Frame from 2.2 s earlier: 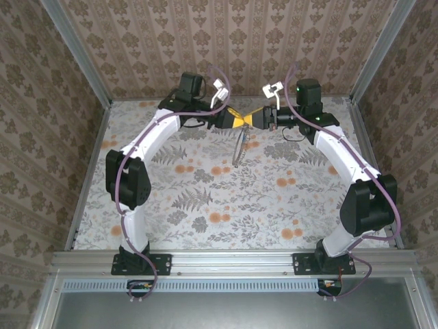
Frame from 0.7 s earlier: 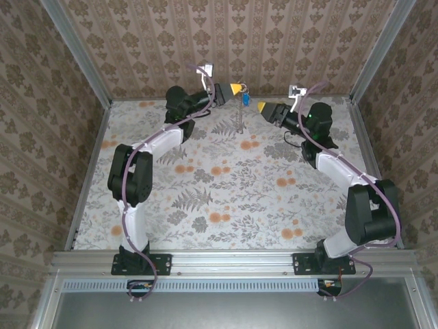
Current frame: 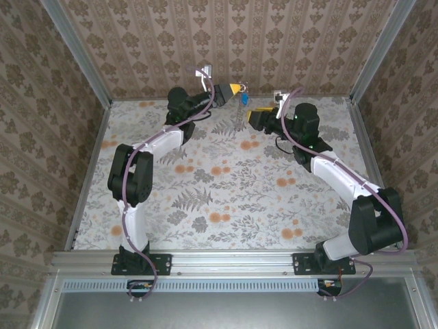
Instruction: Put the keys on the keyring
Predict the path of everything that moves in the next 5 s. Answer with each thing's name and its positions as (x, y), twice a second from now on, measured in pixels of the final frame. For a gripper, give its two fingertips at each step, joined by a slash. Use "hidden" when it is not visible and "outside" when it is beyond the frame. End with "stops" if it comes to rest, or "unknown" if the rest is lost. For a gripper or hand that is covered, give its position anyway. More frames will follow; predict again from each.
robot's right gripper: (248, 112)/(256, 110) (242, 105)/(251, 102) (246, 104)/(246, 104) (244, 107)/(244, 107) (240, 108)/(240, 108) (236, 108)/(236, 108) (238, 109)/(241, 108) (259, 99)/(263, 100) (251, 94)/(253, 97) (250, 89)/(251, 92) (248, 89)/(248, 90)

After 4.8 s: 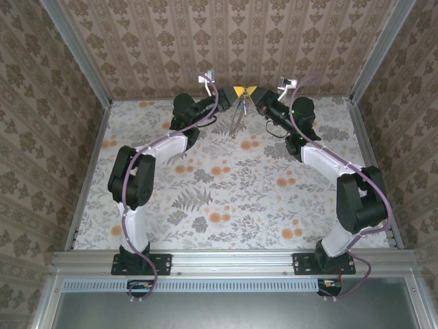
large metal keyring with small rings: (239, 115) (240, 115) (240, 114) (238, 115) (246, 117) (244, 123) (243, 127) (242, 129) (241, 129) (240, 129) (244, 128)
key with blue tag: (244, 105) (241, 105) (240, 105) (241, 104) (245, 106) (245, 114) (245, 117) (245, 118) (245, 118) (246, 118) (250, 115)
robot's left gripper: (243, 90)/(243, 90) (243, 90)/(243, 90) (242, 90)/(242, 90) (239, 89)/(239, 88) (227, 87)/(228, 87) (234, 95)/(234, 96) (238, 101)/(238, 102) (240, 105)/(240, 105) (243, 105)/(243, 105) stops
robot's right gripper: (248, 89)/(249, 91) (247, 88)/(248, 89) (246, 88)/(247, 89) (246, 87)/(246, 87) (248, 91)/(248, 91) (245, 100)/(245, 100) stops

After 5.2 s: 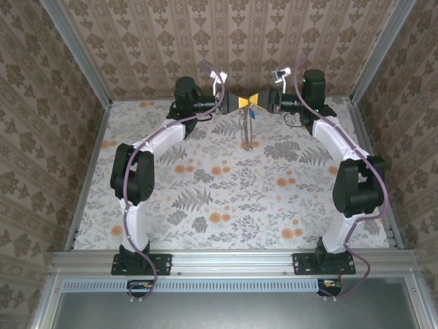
large metal keyring with small rings: (246, 127) (246, 123) (246, 121) (247, 122) (240, 121) (237, 119) (241, 122) stops
key with blue tag: (252, 113) (250, 110) (250, 108) (250, 107) (244, 111) (240, 106) (244, 108) (246, 110) stops
robot's right gripper: (250, 99)/(252, 101) (257, 113)/(261, 115) (248, 116)/(254, 116) (248, 109)/(252, 109) (244, 116)/(244, 116) (240, 111)/(240, 111) (237, 111)/(238, 112) (258, 110)/(262, 111) (256, 100)/(259, 102) (248, 94)/(251, 96) (246, 95)/(247, 96)

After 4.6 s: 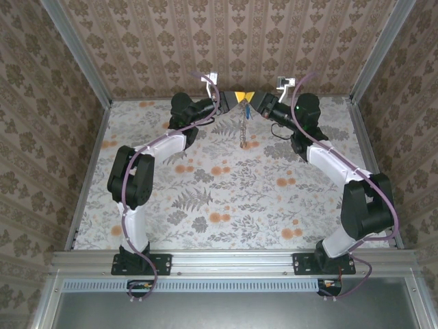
large metal keyring with small rings: (244, 124) (244, 123) (245, 122) (247, 122) (252, 130) (246, 140) (243, 144) (245, 142) (244, 143) stops
key with blue tag: (248, 112) (247, 110) (248, 110) (252, 110) (256, 120) (253, 128) (253, 131) stops
robot's left gripper: (245, 95)/(245, 95) (245, 95)/(245, 95) (244, 95)/(244, 95) (230, 92)/(230, 92) (234, 98)/(234, 100) (240, 111)/(239, 113) (244, 118)/(243, 119) (246, 119)/(245, 120) (241, 115)/(241, 116) (247, 118)/(247, 120) (247, 120)/(246, 122)
robot's right gripper: (247, 95)/(249, 97) (246, 95)/(248, 96) (249, 96)/(249, 96) (255, 90)/(255, 90) (255, 108)/(255, 108) (249, 118)/(249, 118) stops

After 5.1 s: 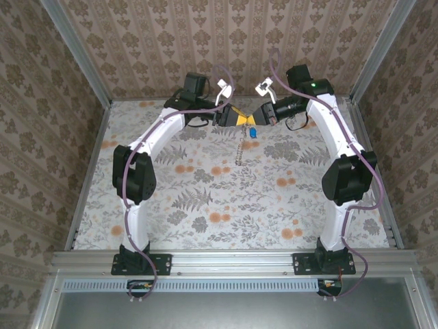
large metal keyring with small rings: (242, 145) (246, 145) (244, 146) (247, 145) (250, 140) (251, 134) (249, 128) (247, 125) (243, 124) (239, 122) (243, 123)
key with blue tag: (253, 132) (252, 133) (252, 133) (254, 132) (256, 128) (256, 122) (255, 116) (251, 115) (247, 115) (242, 116) (248, 114)
robot's left gripper: (247, 121)/(246, 122) (246, 122)/(245, 123) (247, 125)/(246, 126) (249, 124)/(249, 124) (250, 122)/(250, 122) (248, 110)/(248, 110) (248, 108)/(248, 108) (248, 107)/(248, 107) (248, 105)/(248, 105) (248, 105)/(248, 105) (249, 101)/(249, 101)
robot's right gripper: (248, 121)/(249, 121) (248, 122)/(248, 121) (248, 121)/(248, 121) (249, 121)/(250, 121) (251, 117)/(254, 116) (266, 107)/(271, 106) (255, 119)/(260, 117) (253, 116)/(253, 116) (245, 120)/(245, 120) (241, 118)/(241, 118) (241, 121)/(245, 119)

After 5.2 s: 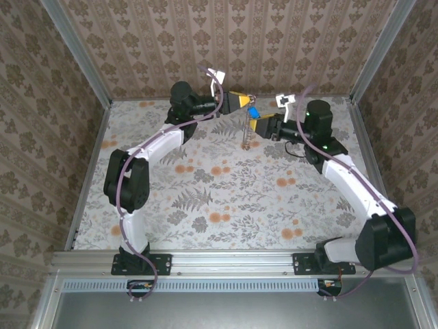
large metal keyring with small rings: (248, 125) (248, 123) (244, 124) (245, 124) (246, 124) (246, 124) (244, 124) (244, 124) (244, 127) (244, 133) (243, 139)
key with blue tag: (253, 112) (250, 110) (250, 111) (250, 111) (251, 110) (252, 110) (250, 110) (249, 112) (249, 117) (250, 124) (250, 131)
robot's left gripper: (249, 99)/(249, 99) (249, 99)/(249, 99) (249, 99)/(249, 99) (249, 99)/(249, 99) (249, 99)/(249, 99) (249, 99)/(249, 99) (249, 99)/(249, 99) (245, 96)/(245, 99) (239, 94)/(239, 98) (243, 110)/(243, 112) (247, 116)/(246, 118)
robot's right gripper: (251, 122)/(255, 120) (261, 104)/(265, 104) (253, 98)/(256, 98) (252, 98)/(254, 98) (258, 96)/(261, 96) (252, 99)/(255, 99) (253, 97)/(253, 97) (254, 96)/(254, 96) (252, 105)/(252, 105) (251, 116)/(251, 116) (251, 118)/(251, 118)

